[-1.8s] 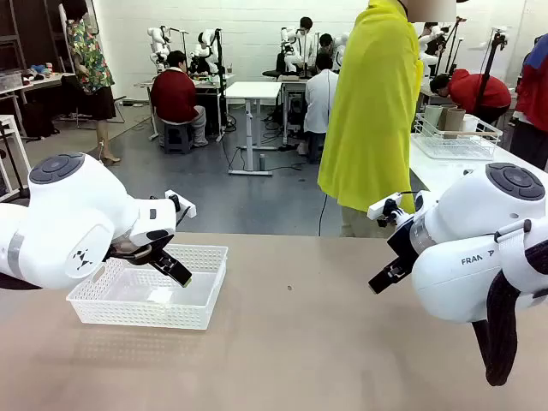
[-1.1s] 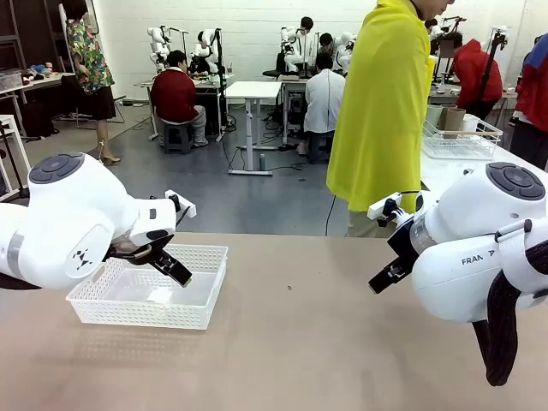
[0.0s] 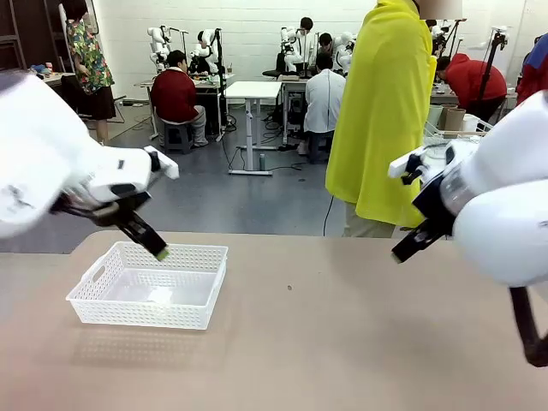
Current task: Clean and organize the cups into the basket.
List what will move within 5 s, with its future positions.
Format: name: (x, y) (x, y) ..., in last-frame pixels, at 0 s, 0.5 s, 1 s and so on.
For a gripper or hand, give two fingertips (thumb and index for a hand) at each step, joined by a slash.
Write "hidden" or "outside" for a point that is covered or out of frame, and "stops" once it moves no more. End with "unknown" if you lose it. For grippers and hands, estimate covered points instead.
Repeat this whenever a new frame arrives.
brown cup: (453, 124) (453, 124) (454, 123) (456, 114) (463, 100) (461, 93) (454, 87) (449, 84) hidden hidden hidden
blue cloth: hidden hidden (498, 181) (496, 177) (497, 167) (473, 124) (460, 136) (450, 138) (454, 122) (459, 117) (460, 114)
hand on the right: outside outside (495, 177)/(498, 184) (500, 167)/(503, 174) (506, 146)/(509, 153) (490, 94)/(492, 100) (477, 93)/(481, 100) (469, 86)/(473, 94) (461, 77)/(469, 82) (458, 78)/(472, 84) (460, 77)/(474, 80)
hand on the left: outside outside (452, 108)/(461, 112) (451, 104)/(463, 100) (456, 92)/(468, 87) (446, 89)/(456, 84) (440, 84)/(449, 79) (436, 81)/(446, 75) outside outside outside
robot's left gripper: (161, 256)/(135, 233) (118, 237)/(92, 209) (115, 220)/(89, 207) (44, 167)/(47, 197) outside outside outside stops
robot's right gripper: (430, 237)/(398, 259) (464, 233)/(429, 259) (469, 228)/(437, 237) (543, 228)/outside outside outside outside outside stops

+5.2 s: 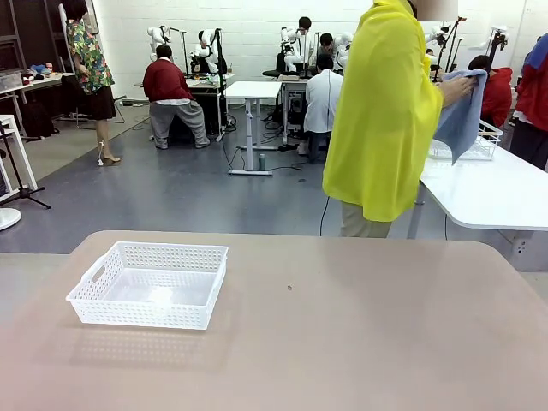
brown cup: hidden hidden hidden hidden (441, 121) (462, 129) (454, 213) (423, 278) (420, 283) (417, 287) (417, 287)
blue cloth: (460, 113) (463, 125) (464, 128) (460, 127) (448, 139) (438, 144) (444, 147) (440, 152) (438, 144) (436, 137) (429, 137)
hand on the right: (461, 77)/(475, 79) (458, 85)/(462, 90) (461, 86)/(465, 92) (473, 86)/(477, 94) (464, 98)/(469, 104) (466, 107)/(485, 119) (459, 181)/(458, 198) (442, 222)/(421, 239) (448, 176)/(443, 191) (454, 131)/(466, 142) (440, 114)/(446, 122)
hand on the left: outside outside outside outside outside (450, 102)/(461, 106) (454, 104)/(464, 111) (456, 103)/(464, 112) (449, 100)/(457, 108) (443, 98)/(450, 104) (435, 98)/(441, 104)
robot's left gripper: outside outside outside outside outside outside outside outside outside outside (1, 188)/outside

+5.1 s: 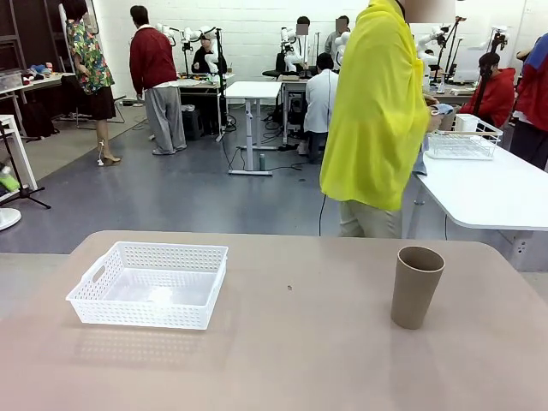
blue cloth: (428, 137) (435, 135) (441, 132) (447, 130) (453, 128) (451, 134) (452, 135) (453, 136) (456, 131) (461, 121) (460, 117)
hand on the right: (437, 110)/(442, 118) (448, 101)/(453, 110) (452, 99)/(458, 107) (455, 98)/(462, 105) (457, 97)/(467, 103) (453, 97)/(460, 103) (455, 99)/(459, 107) (456, 99)/(460, 108) (457, 95)/(463, 104) (459, 89)/(471, 93) (458, 93)/(473, 93)
robot's left gripper: (15, 190)/outside (55, 220)/(9, 230) (51, 211)/(5, 222) (80, 227)/(39, 236) (99, 247)/(61, 255) (105, 269)/(68, 275) (107, 275)/(71, 278) (107, 278)/(71, 281) stops
robot's right gripper: outside outside outside (529, 265)/(544, 301) (503, 275)/(517, 309) (472, 274)/(484, 306) (463, 269)/(471, 298) (462, 270)/(471, 300) (446, 270)/(459, 292) (444, 267)/(452, 287) (441, 268)/(447, 287)

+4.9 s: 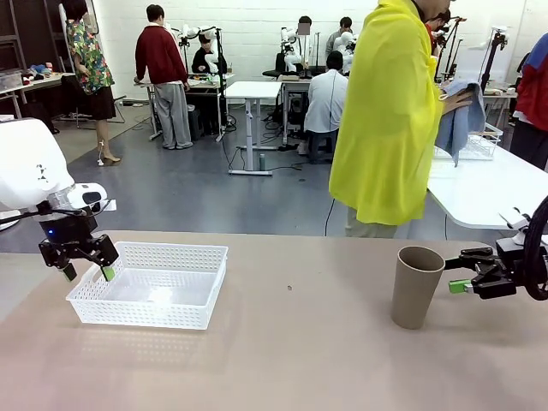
white plastic basket: (152, 285) (152, 285) (152, 285) (152, 285) (151, 285) (149, 286) (149, 285) (171, 277) (210, 279) (237, 277) (261, 279)
brown cup: (417, 287) (416, 287) (417, 287) (414, 285) (412, 284) (411, 284) (412, 283) (422, 261) (455, 199) (473, 169) (479, 157)
robot's left gripper: (109, 279)/(74, 280) (109, 279)/(75, 279) (109, 280)/(74, 281) (111, 287)/(76, 288) (97, 290)/(95, 291) (96, 290)/(93, 290) (95, 291)/(93, 291) (110, 284)/(108, 285) (152, 284)/(150, 284) (180, 278)/(178, 278) (205, 278)/(203, 277)
robot's right gripper: (442, 268)/(450, 288) (429, 274)/(436, 293) (422, 283)/(434, 303) (406, 281)/(418, 303) (399, 292)/(402, 298) (399, 292)/(402, 298) (400, 294)/(401, 296) (404, 272)/(414, 292) (437, 204)/(447, 226) (455, 179)/(464, 202) (462, 160)/(470, 182)

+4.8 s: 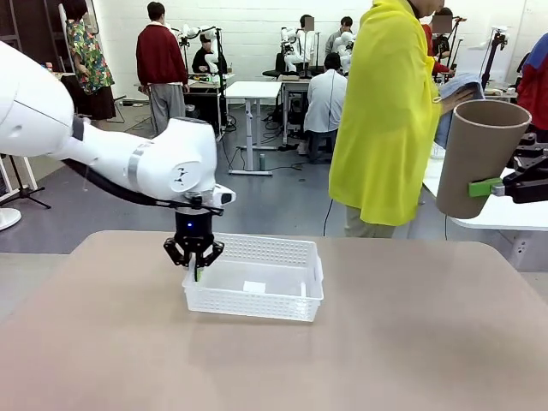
white plastic basket: (254, 277) (271, 281) (285, 285) stops
brown cup: (479, 158) (479, 155) (478, 154) (476, 154) (466, 170) (417, 200) (354, 234) (328, 264) (318, 270) (308, 276) (307, 289)
blue cloth: (456, 115) (455, 116) (453, 116) (453, 116) (458, 116) hidden hidden hidden hidden (460, 129) hidden
robot's left gripper: (196, 280)/(193, 280) (216, 275)/(214, 274) (223, 276)/(221, 275) stops
robot's right gripper: (460, 165)/(468, 187) (463, 161)/(470, 182) (462, 160)/(468, 180) (459, 161)/(465, 182) (458, 167)/(464, 188) (411, 204)/(416, 223) (359, 238)/(359, 254) (335, 268)/(336, 282) (334, 270)/(336, 286) (314, 278)/(317, 295) (312, 292)/(314, 311)

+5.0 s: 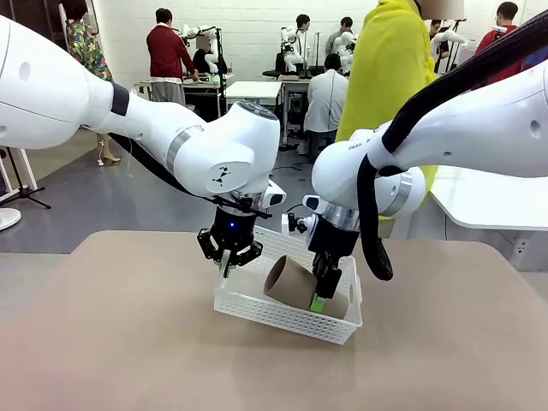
brown cup: (307, 289) (310, 297) (313, 301) stops
light green cup: hidden hidden hidden hidden hidden hidden (453, 109) (476, 157) (468, 201) (451, 241) (433, 281)
blue cloth: hidden hidden hidden hidden (467, 136) (456, 146) (457, 145) (459, 142) (458, 140) (456, 138) (454, 136)
hand on the right: outside outside outside outside (471, 90)/(479, 100) (473, 96)/(482, 112) (451, 96)/(473, 106) (468, 144)/(491, 157) (475, 159)/(494, 172) (478, 163)/(492, 175) (480, 166)/(490, 177)
robot's right gripper: (312, 292)/(314, 311) (310, 293)/(312, 314) (325, 270)/(326, 291) (397, 248)/(411, 281) (481, 245)/(500, 277) (525, 260)/(546, 292) (538, 269)/outside stops

